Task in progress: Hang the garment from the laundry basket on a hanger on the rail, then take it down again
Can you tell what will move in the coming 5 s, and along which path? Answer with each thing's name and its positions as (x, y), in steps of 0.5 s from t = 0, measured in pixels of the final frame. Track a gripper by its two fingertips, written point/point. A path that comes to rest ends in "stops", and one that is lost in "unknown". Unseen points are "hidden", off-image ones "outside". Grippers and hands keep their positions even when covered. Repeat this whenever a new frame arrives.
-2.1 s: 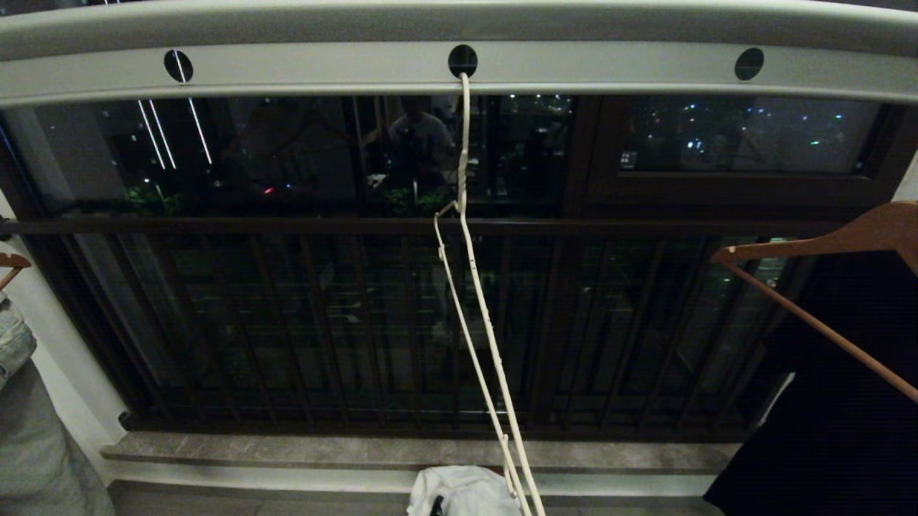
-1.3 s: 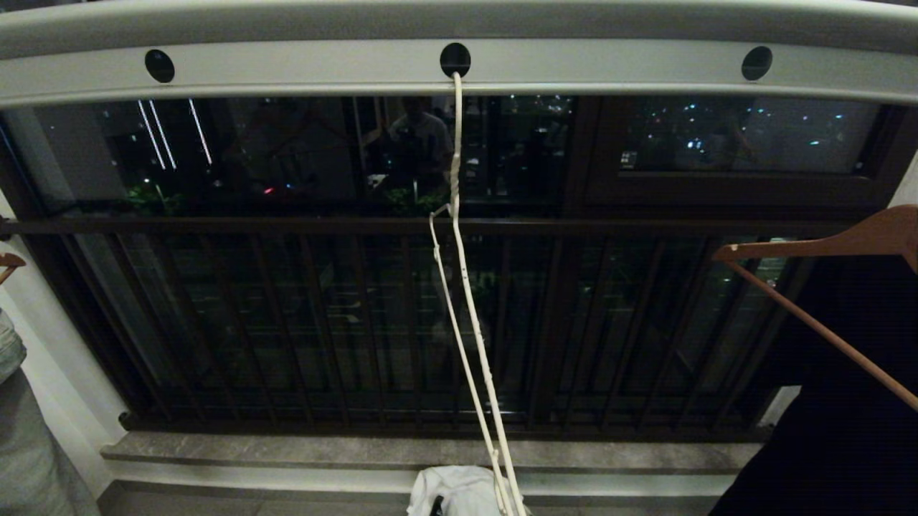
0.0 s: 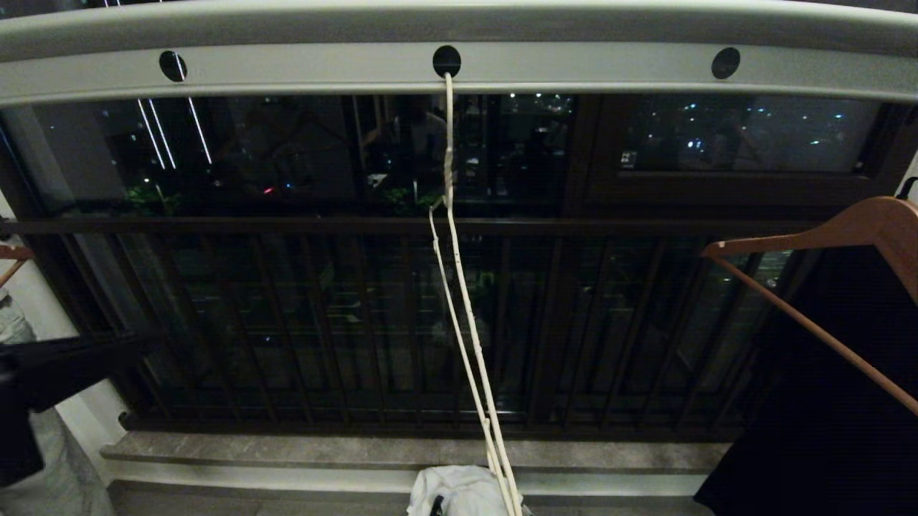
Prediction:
white wire hanger: (466, 324) (474, 324) (476, 324) (471, 324) (460, 324) (450, 321) (439, 311) (425, 293) (417, 287) (380, 278) (354, 259)
robot's left gripper: (178, 328)/(180, 329) (345, 278)/(349, 279) (365, 277)/(420, 284) (415, 261)/(521, 275) (437, 266)/(547, 285) (402, 291)/(508, 317) (410, 293)/(477, 308) (433, 295)/(440, 297) (426, 292)/(433, 293) (407, 271)/(415, 272) (401, 245)/(409, 246)

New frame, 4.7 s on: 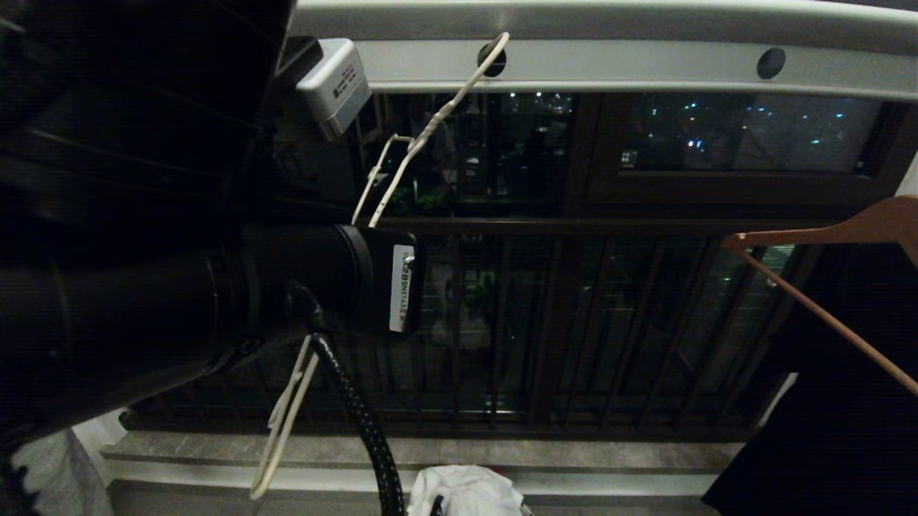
white wire hanger: (359, 267) (350, 252) (330, 272) (327, 360) (328, 413) (366, 428) (380, 434) (376, 431) (374, 430) (376, 434) (381, 441)
robot's left gripper: (401, 255)/(409, 256) (397, 235)/(406, 236) (371, 256)/(379, 257) (320, 432)/(326, 437) (308, 466)/(312, 472) (352, 464)/(354, 470) (354, 469)/(357, 475) (347, 465)/(349, 471) (346, 467)/(348, 473) (348, 469)/(351, 476) (352, 476)/(354, 482)

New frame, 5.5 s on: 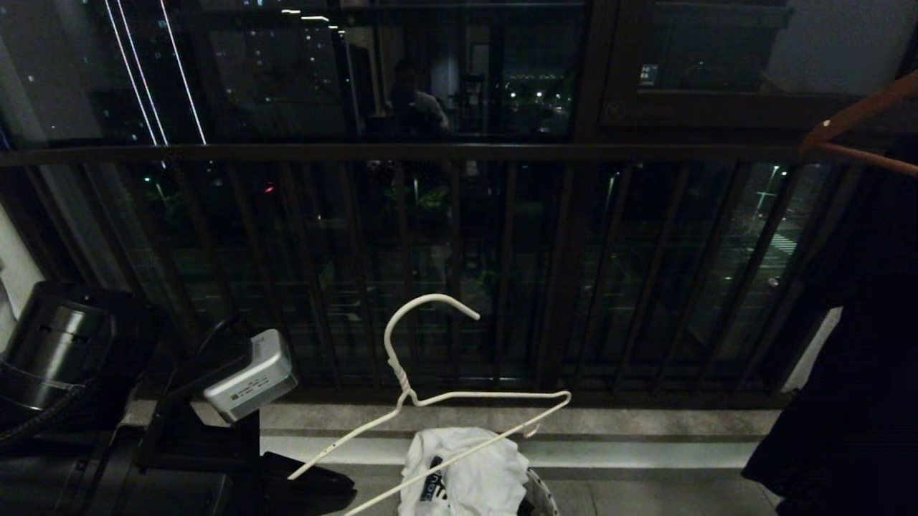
white wire hanger: (386, 449) (389, 451) (391, 455) (391, 454) (390, 452) (389, 450) (386, 446) (382, 444) (378, 441) (376, 438) (361, 423)
white printed T-shirt: (462, 487) (462, 476) (462, 461) (461, 445) (460, 439) (460, 437) (460, 427) (460, 415) (460, 401) (460, 389) (460, 385)

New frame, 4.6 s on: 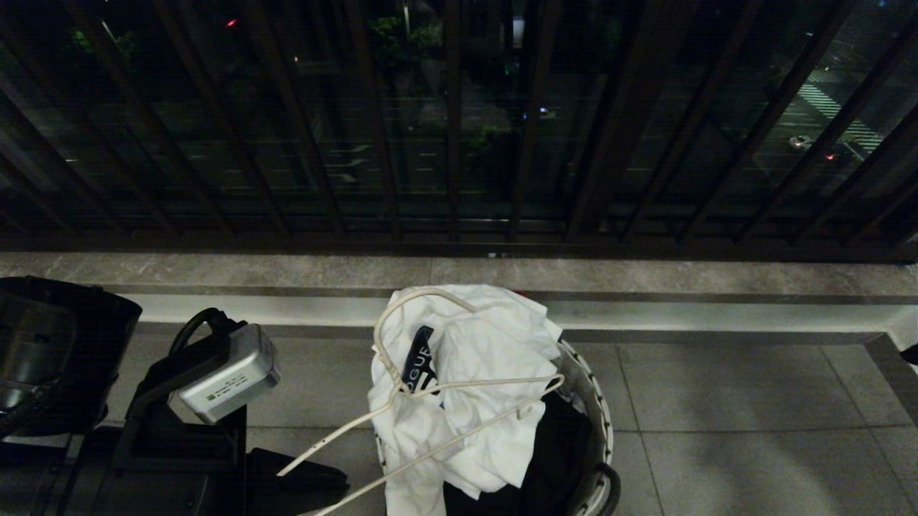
white wire hanger: (376, 437) (357, 420) (305, 373) (251, 325) (198, 280) (187, 268) (181, 262) stops
white printed T-shirt: (460, 387) (460, 384) (460, 384) (460, 384) (460, 384) (460, 384) (460, 384) (461, 384) (464, 389) (477, 398) (501, 409)
robot's left gripper: (350, 483)/(352, 490) (334, 474)/(336, 482) (268, 404)/(271, 409) (246, 366)/(249, 370) (203, 327)/(207, 331) (192, 311)/(197, 314) (186, 307)/(191, 310) stops
robot's right gripper: outside outside outside (750, 344)/(751, 344) (541, 309)/(542, 309) (459, 373)/(476, 364) (418, 391)/(465, 365) (418, 404)/(458, 381) (463, 400)/(464, 399) (536, 400)/(537, 399) (588, 424)/(590, 423)

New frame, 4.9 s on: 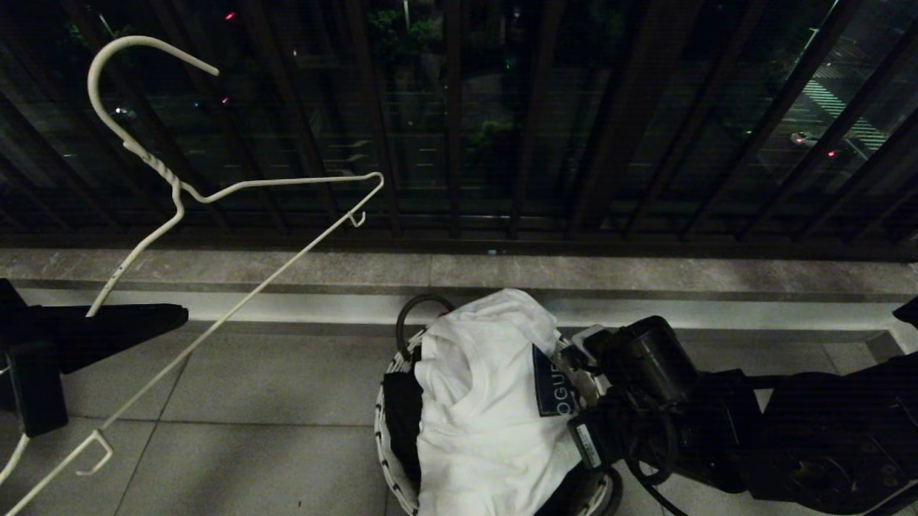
robot's right gripper: (583, 418)/(585, 418) (603, 448)/(604, 448) (583, 440)/(614, 417) (559, 372)/(593, 350) (507, 345)/(508, 344) (467, 371)/(489, 351) (449, 364)/(483, 326) (462, 334)/(502, 297) (469, 306)/(515, 268) (459, 330)/(502, 292) (447, 321)/(491, 283)

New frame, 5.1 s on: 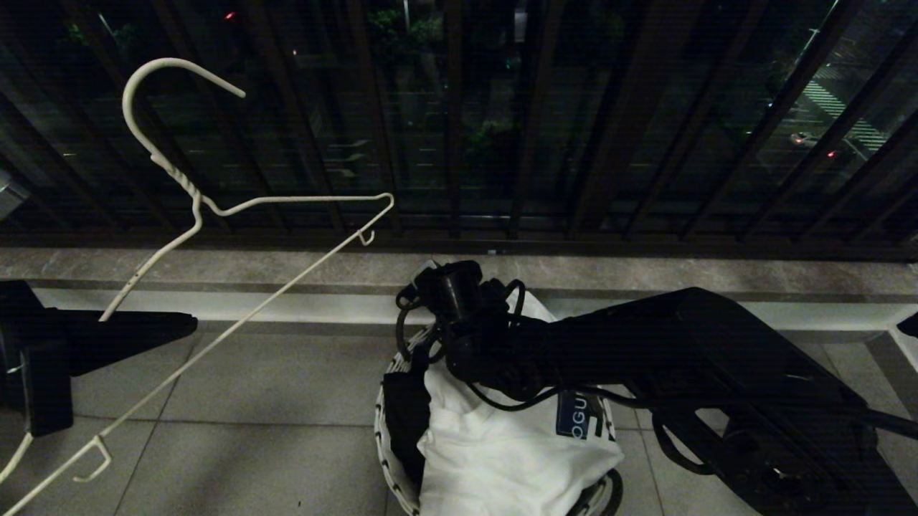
robot's right gripper: (445, 320)/(490, 282) (444, 326)/(485, 288) (441, 320)/(482, 282) (453, 305)/(475, 285) (478, 269)/(479, 268) (524, 320)/(525, 319) (526, 326)/(528, 325) (501, 303)/(502, 303) stops

